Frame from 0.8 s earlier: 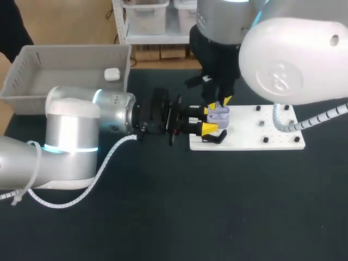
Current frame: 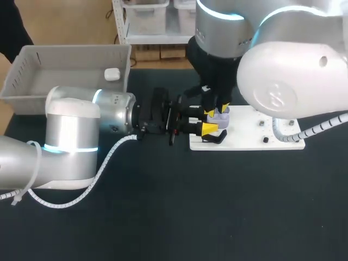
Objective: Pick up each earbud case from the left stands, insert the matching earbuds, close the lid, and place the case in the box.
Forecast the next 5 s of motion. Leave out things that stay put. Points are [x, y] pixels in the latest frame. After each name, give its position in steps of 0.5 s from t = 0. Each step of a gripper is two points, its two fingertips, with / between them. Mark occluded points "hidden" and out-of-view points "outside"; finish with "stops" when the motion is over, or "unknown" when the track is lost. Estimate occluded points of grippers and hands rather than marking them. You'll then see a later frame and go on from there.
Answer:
purple earbud case: [219, 117] [219, 117] [219, 117] [219, 117] [219, 117] [219, 117] [219, 117] [219, 117] [213, 113] [205, 108] [198, 104]
robot's left gripper: [218, 118]/[218, 126] [218, 118]/[218, 126] [218, 118]/[218, 126] [218, 118]/[218, 126] [218, 118]/[218, 126] [218, 118]/[218, 126] [218, 118]/[218, 126] [218, 118]/[218, 126] [218, 118]/[218, 126] [218, 118]/[218, 126] [205, 106]/[205, 113]
robot's right gripper: [213, 114]/[219, 111] [213, 116]/[219, 113] [213, 115]/[220, 112] [214, 115]/[220, 112] [213, 116]/[219, 113] [204, 114]/[222, 107] [220, 85]/[259, 77] [224, 90]/[261, 85] [222, 102]/[258, 96] [222, 106]/[260, 100] [229, 83]/[272, 73]

